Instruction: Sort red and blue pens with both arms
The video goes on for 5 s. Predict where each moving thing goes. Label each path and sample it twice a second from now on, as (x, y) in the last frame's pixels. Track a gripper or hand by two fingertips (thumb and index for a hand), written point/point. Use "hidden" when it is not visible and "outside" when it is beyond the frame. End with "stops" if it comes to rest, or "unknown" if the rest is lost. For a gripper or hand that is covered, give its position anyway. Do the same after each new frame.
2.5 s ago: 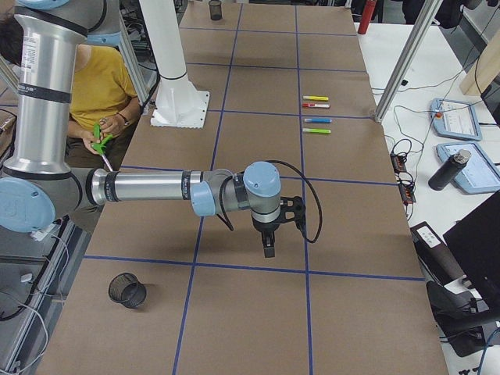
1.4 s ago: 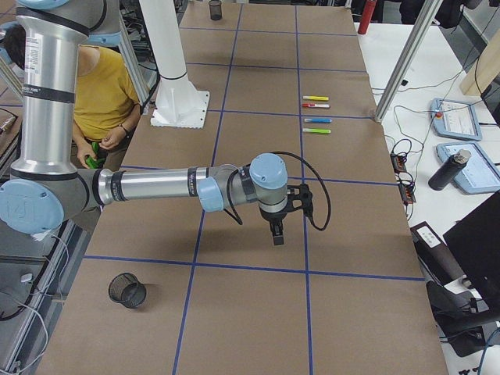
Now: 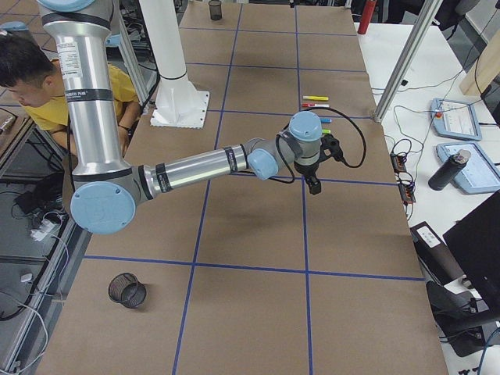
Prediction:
red and white pen: (316, 105) (316, 105) (316, 105) (316, 105) (316, 105) (316, 105) (316, 105) (316, 105) (316, 105) (315, 99) (313, 85)
left gripper: (292, 7)/(292, 5) (299, 32)/(299, 29) (305, 56)/(306, 54) (311, 81)/(312, 79) (310, 90)/(311, 87) (309, 98)/(309, 94) (308, 106)/(308, 102) (307, 107)/(307, 103) (305, 107)/(305, 104) (303, 101)/(303, 99) (300, 87)/(300, 85)

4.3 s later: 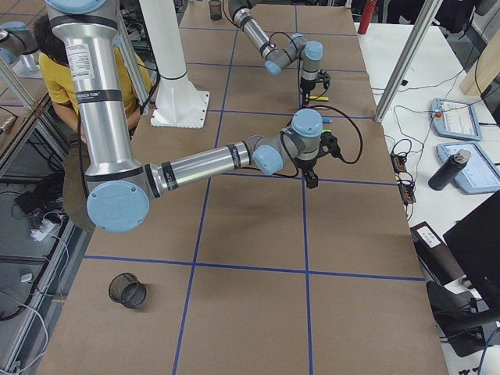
red and white pen: (316, 105) (314, 91) (312, 77) hidden hidden hidden hidden hidden hidden hidden hidden
left gripper: (305, 107)/(305, 105) (302, 93)/(302, 91) (298, 79)/(298, 77) outside outside outside outside outside outside outside outside
hand on the left: outside outside (86, 141)/(84, 147) (78, 122)/(74, 123) (67, 98)/(61, 92) (57, 75)/(49, 63) (68, 100)/(62, 96) (79, 125)/(76, 128) outside outside outside

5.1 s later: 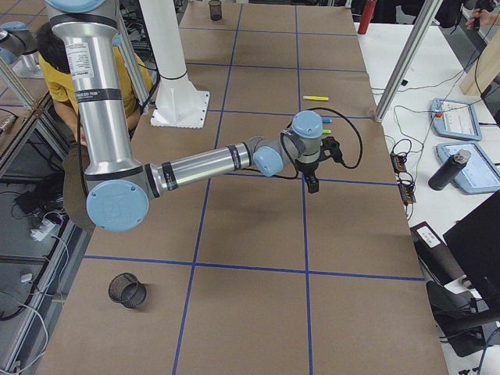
green-handled reacher tool: hidden hidden hidden hidden hidden hidden hidden (48, 227) (43, 221) (36, 214) (29, 208)
right gripper: (313, 192)/(313, 187) (314, 192)/(314, 187) (314, 192)/(314, 186) (314, 191)/(314, 186) (314, 192)/(314, 186) (314, 192)/(314, 187) (314, 192)/(314, 187) (314, 193)/(313, 187) (315, 177)/(314, 172) (316, 158)/(316, 153) (317, 138)/(317, 133)
hand on the left: outside outside outside outside outside outside outside (67, 154)/(57, 160) (63, 153)/(53, 160) (59, 153)/(49, 159) (54, 152)/(45, 158)

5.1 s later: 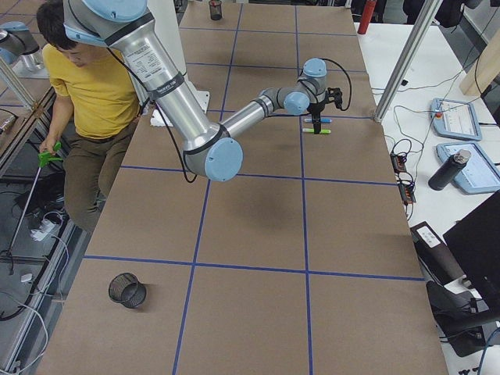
green-handled reacher tool: (27, 206) (40, 210) (52, 214) (66, 216) (89, 209) (91, 209) (105, 195) hidden hidden hidden hidden
right gripper: (317, 134)/(317, 129) (314, 129)/(314, 125) (310, 125)/(310, 120) (307, 121)/(307, 117) (307, 123)/(307, 119) (306, 123)/(306, 119) (305, 123)/(305, 119) (305, 123)/(305, 119) (305, 123)/(305, 120) (305, 122)/(305, 120) (307, 119)/(307, 116)
hand on the left: (53, 152)/(44, 158) (62, 152)/(52, 158) (70, 152)/(60, 158) (79, 153)/(68, 159) (88, 159)/(79, 166) (88, 160)/(79, 167) (100, 151)/(94, 163) outside outside outside outside
hand on the right: outside outside outside outside outside (92, 141)/(91, 150) (99, 131)/(100, 140) outside outside outside outside

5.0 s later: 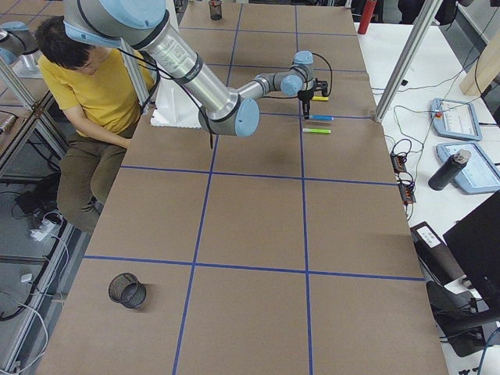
blue pen: (320, 117) (332, 102) (334, 117) (335, 136) (330, 158) (284, 198) (238, 233) (190, 248) (152, 258) (143, 256) (129, 263)
right gripper: (306, 120)/(306, 117) (318, 104)/(318, 102) (318, 120)/(320, 118) (318, 140)/(321, 138) (312, 163)/(316, 160) (263, 204)/(266, 200) (215, 238)/(218, 234) (171, 244)/(171, 240) (138, 246)/(136, 243) (134, 240)/(131, 237) (125, 242)/(123, 238)

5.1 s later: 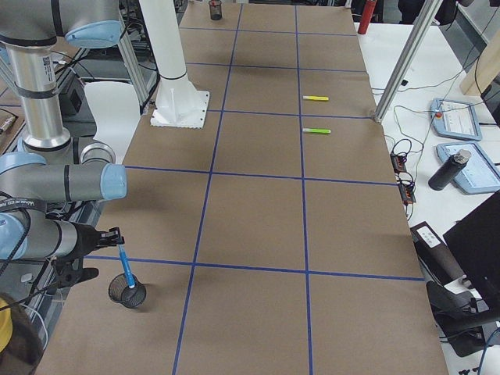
blue pen: (126, 264) (123, 267) (120, 270) (123, 271) (125, 282) (127, 287) (127, 287) (127, 287) hidden (127, 287) (127, 287)
right gripper: (123, 242)/(121, 238) (120, 248)/(119, 243) (118, 253)/(117, 248) (119, 255)/(119, 250) (121, 256)/(124, 249) (124, 262)/(125, 256) (138, 273)/(135, 265) (167, 277)/(162, 267) (199, 274)/(194, 266) (227, 283)/(220, 279) (251, 275)/(249, 270)

